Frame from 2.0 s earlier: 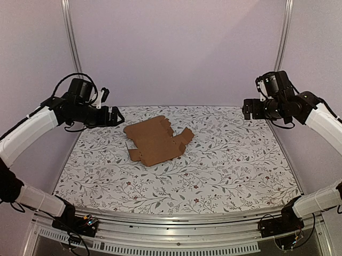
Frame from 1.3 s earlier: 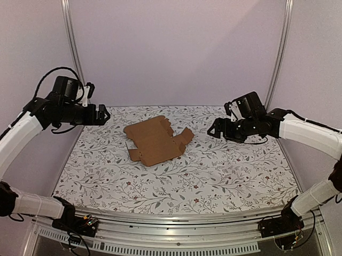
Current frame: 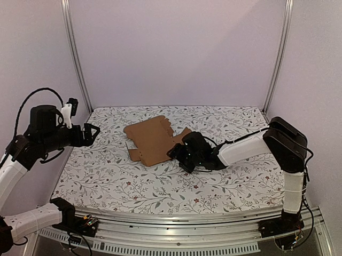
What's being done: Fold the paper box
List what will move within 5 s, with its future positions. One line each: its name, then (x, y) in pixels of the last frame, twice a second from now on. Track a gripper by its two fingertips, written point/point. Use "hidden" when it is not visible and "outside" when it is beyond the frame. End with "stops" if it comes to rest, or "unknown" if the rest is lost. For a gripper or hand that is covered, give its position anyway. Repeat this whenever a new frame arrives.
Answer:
brown cardboard box: (157, 141) (157, 141) (157, 140) (156, 140) (153, 139) (152, 141) (153, 150) (156, 160) (167, 155) (177, 154) (171, 180)
robot's left gripper: (81, 129)/(100, 130) (75, 131)/(94, 130) (74, 132)/(93, 131) (75, 132)/(93, 132) (74, 132)/(93, 132) (73, 132)/(92, 131) (70, 123)/(90, 123) (77, 119)/(96, 120) (92, 118)/(108, 121) (87, 113)/(103, 116) (83, 106)/(99, 109)
robot's right gripper: (168, 153)/(179, 163) (165, 148)/(173, 160) (165, 148)/(172, 158) (169, 152)/(172, 156) (171, 152)/(171, 152) (172, 152)/(172, 152) (174, 151)/(174, 151) (182, 151)/(182, 151) (197, 145)/(197, 145) (202, 131)/(202, 131) (208, 154)/(208, 154)

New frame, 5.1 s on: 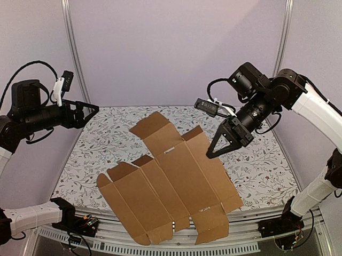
brown cardboard box: (170, 184) (176, 186) (178, 184) (178, 184) (176, 185) (176, 186) stops
robot's left gripper: (84, 106)/(99, 109) (93, 111)/(107, 114) (118, 132)/(133, 139) (127, 143)/(143, 151) (133, 144)/(145, 149) (139, 149)/(145, 152) (143, 153)/(143, 154) (143, 156)/(143, 156) stops
robot's right gripper: (208, 156)/(208, 156) (198, 161)/(198, 161) (196, 155)/(196, 155) (185, 151)/(185, 151) (182, 154)/(182, 154) (181, 153)/(181, 153) (182, 156)/(182, 156) (192, 154)/(196, 147) (201, 140)/(208, 131) (199, 149)/(205, 142) (198, 159)/(202, 154)

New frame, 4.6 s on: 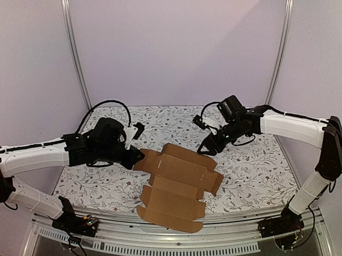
brown cardboard box: (176, 187) (175, 188) (173, 188) (173, 189) (173, 187) (173, 185) (172, 181) (171, 180) (169, 178) (171, 182) (171, 187)
robot's left gripper: (143, 156)/(143, 156) (144, 158)/(144, 158) (144, 158)/(145, 158) (145, 159)/(146, 159) (138, 157)/(144, 160) (144, 142)/(145, 143) (151, 148)/(151, 148) (157, 148)/(157, 148) (159, 147)/(159, 147) (147, 153)/(147, 153) (143, 161)/(143, 161)
robot's right gripper: (198, 152)/(204, 146) (198, 161)/(201, 157) (198, 161)/(198, 161) (197, 162)/(197, 162) (197, 163)/(197, 163) (196, 161)/(196, 161) (193, 155)/(193, 155) (191, 155)/(191, 155) (190, 155)/(190, 155) (191, 157)/(191, 157) (192, 160)/(192, 160)

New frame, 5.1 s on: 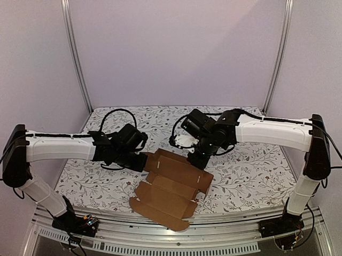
brown cardboard box: (171, 188) (169, 192) (169, 193) (170, 193) (172, 196) (173, 197) (172, 194) (175, 184) (177, 182) stops
robot's left gripper: (143, 164)/(143, 164) (144, 169)/(144, 169) (145, 176)/(146, 176) (152, 181)/(152, 181) (155, 185)/(156, 185) (157, 184)/(157, 184) (152, 171)/(152, 171) (136, 146)/(136, 146) (131, 149)/(131, 149) (144, 151)/(144, 151) (151, 159)/(151, 159)
robot's right gripper: (192, 161)/(192, 161) (194, 166)/(194, 166) (193, 166)/(193, 166) (193, 166)/(193, 166) (196, 168)/(196, 168) (196, 169)/(196, 169) (197, 166)/(197, 166) (197, 156)/(197, 156) stops

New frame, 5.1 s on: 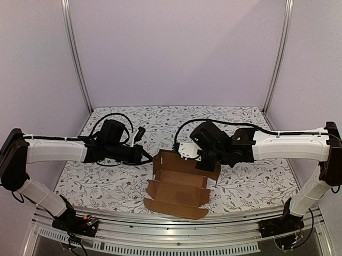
brown cardboard box: (179, 183) (178, 186) (180, 193) (180, 188) (179, 185) (179, 187) stops
robot's left gripper: (153, 160)/(153, 160) (153, 164)/(153, 164) (153, 169)/(153, 169) (152, 172)/(152, 172) (153, 170)/(153, 170) (154, 172)/(154, 172) (153, 177)/(158, 178) (153, 172)/(160, 174) (155, 170)/(163, 173) (160, 170)/(161, 171) (164, 168)/(164, 168)
robot's right gripper: (196, 155)/(196, 155) (195, 159)/(195, 159) (195, 164)/(195, 164) (193, 161)/(193, 161) (192, 163)/(192, 163) (193, 168)/(193, 168) (193, 168)/(193, 168) (193, 169)/(193, 169) (192, 172)/(192, 172) (190, 172)/(190, 171) (178, 182)/(184, 168)

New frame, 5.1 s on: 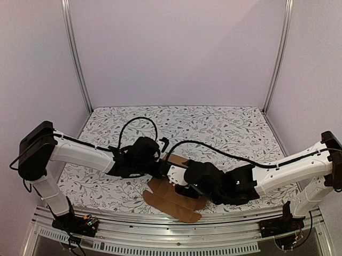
brown cardboard box: (179, 187) (180, 186) (179, 188) (181, 190) (183, 190) (183, 190) (185, 190) (184, 190) (184, 189) (182, 191) (182, 191)
robot's left gripper: (165, 166)/(166, 166) (166, 163)/(167, 164) (170, 164)/(170, 164) (173, 167)/(173, 167) (173, 167)/(175, 169) (171, 170)/(174, 172) (174, 169)/(175, 169) (174, 168)/(174, 168) (173, 167)/(174, 167) (173, 169)/(174, 169) (172, 166)/(175, 169)
robot's right gripper: (176, 180)/(183, 164) (186, 158)/(195, 148) (189, 152)/(189, 152) (179, 155)/(179, 155) (177, 158)/(177, 158) stops

